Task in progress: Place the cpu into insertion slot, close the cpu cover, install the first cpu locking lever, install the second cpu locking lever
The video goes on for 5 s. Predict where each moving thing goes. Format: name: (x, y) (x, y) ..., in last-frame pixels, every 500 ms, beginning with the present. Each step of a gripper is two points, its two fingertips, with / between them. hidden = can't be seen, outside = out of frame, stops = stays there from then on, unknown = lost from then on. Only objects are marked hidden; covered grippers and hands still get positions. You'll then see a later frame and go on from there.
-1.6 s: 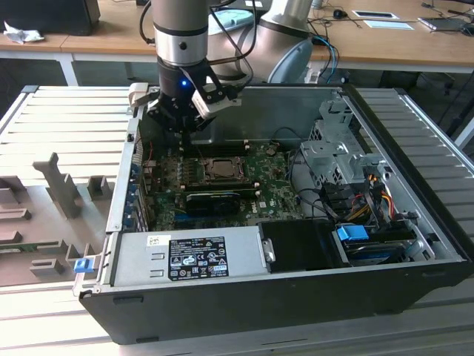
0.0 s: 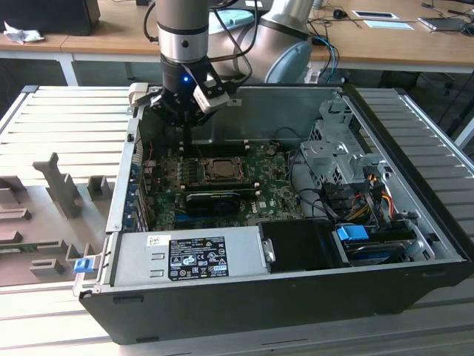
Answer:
metal cpu locking lever: (200, 153) (200, 153) (201, 152) (201, 152) (202, 151) (202, 151) (203, 151) (203, 150) (205, 150) (209, 150) (212, 151)
gripper: (188, 147)/(188, 147) (191, 147)/(190, 147) (192, 147)/(192, 147) (194, 147)/(194, 147) (195, 147)/(195, 147) (197, 147)/(197, 147) (198, 147)/(198, 147) (199, 147)/(199, 147) (202, 147)/(202, 147) (206, 147)/(206, 147) (208, 147)/(208, 147)

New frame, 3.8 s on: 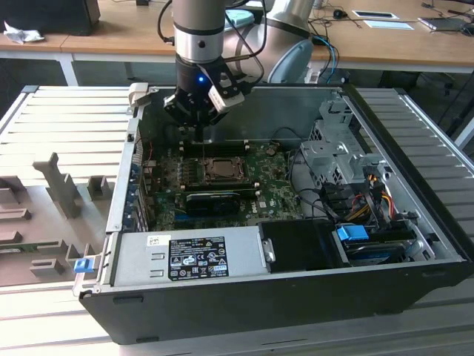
metal cpu locking lever: (204, 150) (207, 150) (211, 150) (214, 151) (218, 151) stops
gripper: (201, 147)/(200, 147) (205, 147)/(204, 147) (208, 147)/(207, 147) (209, 147)/(209, 147) (211, 147)/(210, 147) (212, 148)/(211, 149) (215, 151)/(215, 151) (218, 153)/(218, 153) (221, 152)/(221, 152) (223, 154)/(223, 154) (225, 154)/(225, 154)

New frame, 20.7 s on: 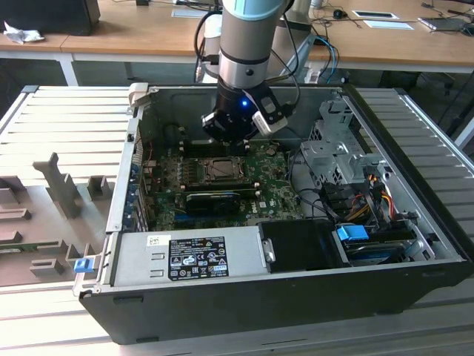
gripper: (234, 159)/(234, 159) (235, 165)/(235, 165) (235, 165)/(235, 165) (236, 162)/(235, 162) (236, 165)/(236, 165) (237, 165)/(236, 165) (237, 165)/(237, 165) (238, 168)/(237, 168) (238, 168)/(238, 168) (238, 173)/(238, 173) (237, 173)/(237, 173)

